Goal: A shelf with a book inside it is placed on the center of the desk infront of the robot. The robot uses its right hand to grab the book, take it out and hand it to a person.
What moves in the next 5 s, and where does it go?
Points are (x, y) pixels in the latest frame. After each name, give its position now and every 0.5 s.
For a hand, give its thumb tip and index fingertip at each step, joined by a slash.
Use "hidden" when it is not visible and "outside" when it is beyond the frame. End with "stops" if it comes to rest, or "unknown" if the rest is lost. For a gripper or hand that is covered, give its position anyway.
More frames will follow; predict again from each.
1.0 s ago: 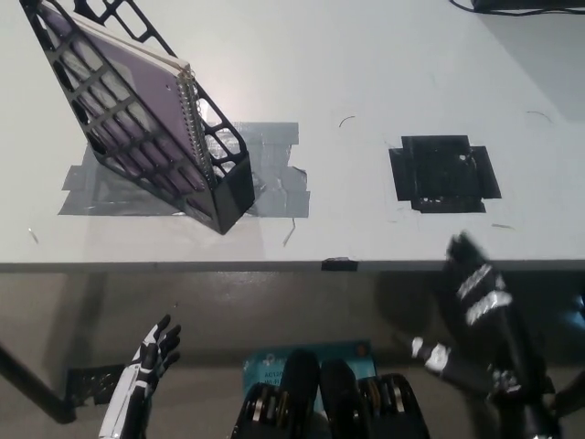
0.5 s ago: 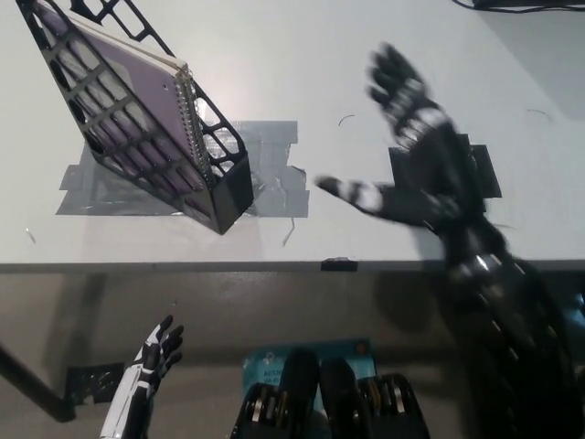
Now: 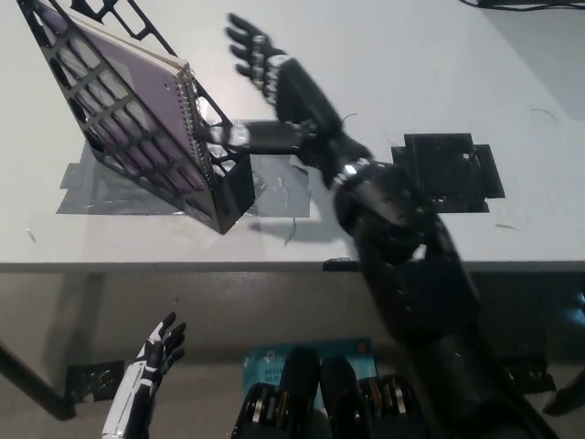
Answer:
purple spiral notebook: (133, 104) (133, 104) (133, 104) (133, 104) (133, 104) (133, 104) (136, 106) (144, 94) (166, 64) (247, 29) (404, 5)
left robot hand: (158, 342)/(174, 313) (160, 334)/(175, 305) (163, 329)/(178, 299) (174, 329)/(182, 301) (171, 323)/(184, 294) (172, 317)/(184, 287) stops
right robot hand: (197, 134)/(229, 15) (133, 140)/(168, 25) (127, 151)/(157, 45) (125, 168)/(155, 71) (117, 154)/(152, 60) (121, 157)/(155, 66) (125, 153)/(164, 76) (132, 133)/(179, 69) (156, 72)/(216, 36) (258, 9)/(310, 0) (454, 1)/(455, 0)

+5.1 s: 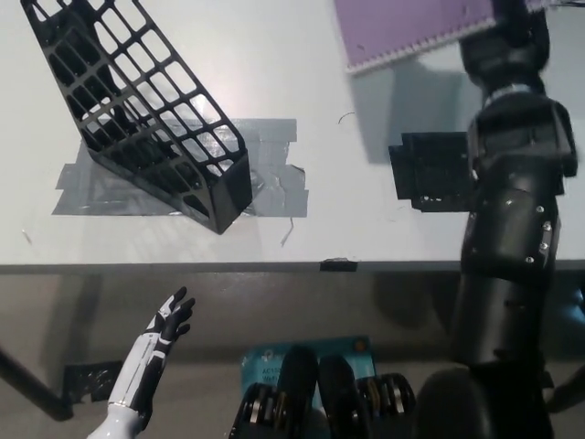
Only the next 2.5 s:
purple spiral notebook: (435, 0) (384, 100) (354, 106) (407, 0) hidden hidden
right robot hand: (494, 0)/(484, 0) (399, 97)/(398, 106) (368, 114)/(369, 115) (410, 121)/(394, 124) (465, 185)/(493, 121) (424, 329)/(470, 232)

